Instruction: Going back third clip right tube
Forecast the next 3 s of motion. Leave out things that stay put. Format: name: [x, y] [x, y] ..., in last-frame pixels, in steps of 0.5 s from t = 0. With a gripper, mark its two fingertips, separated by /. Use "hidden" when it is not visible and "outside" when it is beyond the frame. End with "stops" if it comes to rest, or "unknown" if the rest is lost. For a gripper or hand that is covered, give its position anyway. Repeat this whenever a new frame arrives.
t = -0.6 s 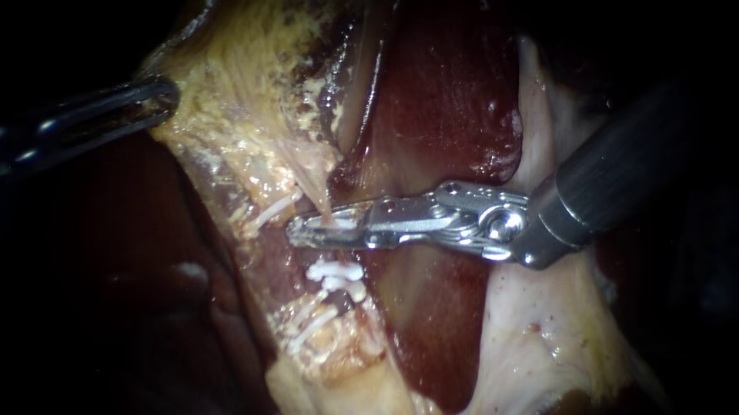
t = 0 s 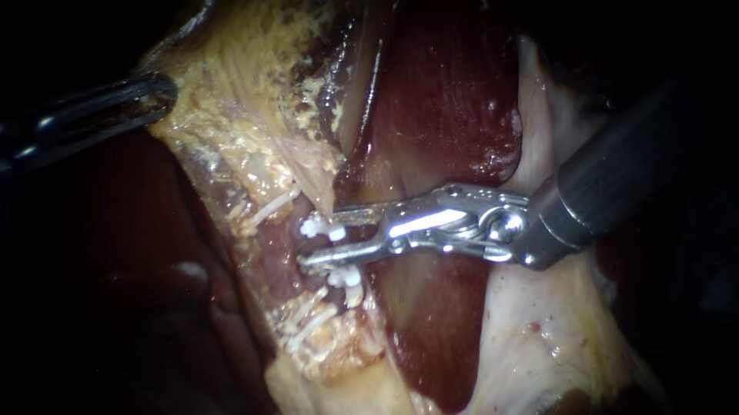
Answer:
white surgical clip: [322, 228] [321, 229] [320, 229] [323, 229] [337, 230] [352, 230] [360, 231]
yellowish gallbladder tissue: [263, 106] [263, 106] [263, 106] [268, 107] [289, 111] [310, 115] [323, 118]
left gripper: [174, 85]/[172, 104] [175, 86]/[172, 104] [175, 86]/[173, 105] [183, 87]/[181, 106] [220, 92]/[218, 110] [256, 97]/[256, 115] [278, 100]/[278, 118]
right gripper: [319, 216]/[300, 262] [324, 213]/[305, 265] [329, 211]/[310, 267] [341, 207]/[323, 270] [376, 201]/[369, 268] [412, 194]/[415, 267] [433, 190]/[442, 266]

